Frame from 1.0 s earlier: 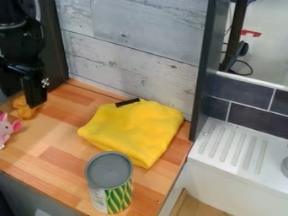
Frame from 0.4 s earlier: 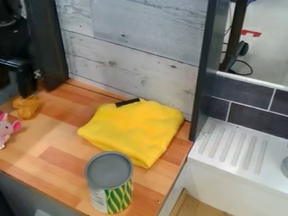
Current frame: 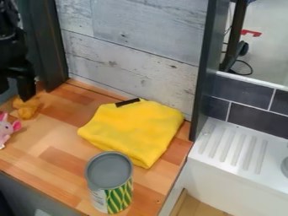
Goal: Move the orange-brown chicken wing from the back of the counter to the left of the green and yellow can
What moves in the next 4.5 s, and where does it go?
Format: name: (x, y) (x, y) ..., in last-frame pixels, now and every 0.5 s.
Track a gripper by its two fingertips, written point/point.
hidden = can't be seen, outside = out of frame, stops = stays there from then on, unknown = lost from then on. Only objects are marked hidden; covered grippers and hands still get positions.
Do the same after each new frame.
orange-brown chicken wing: (27, 107) (27, 107) (27, 107) (27, 101) (27, 90) (16, 96) (34, 138) (39, 160) (44, 181) (46, 178)
black robot gripper: (0, 92)/(27, 99) (4, 101)/(31, 107) (9, 109)/(35, 115) (13, 106)/(35, 111) (16, 96)/(34, 100) (5, 102)/(22, 107) (20, 146)/(37, 153) (22, 169)/(41, 178) (25, 192)/(45, 203) (28, 137)/(50, 149)

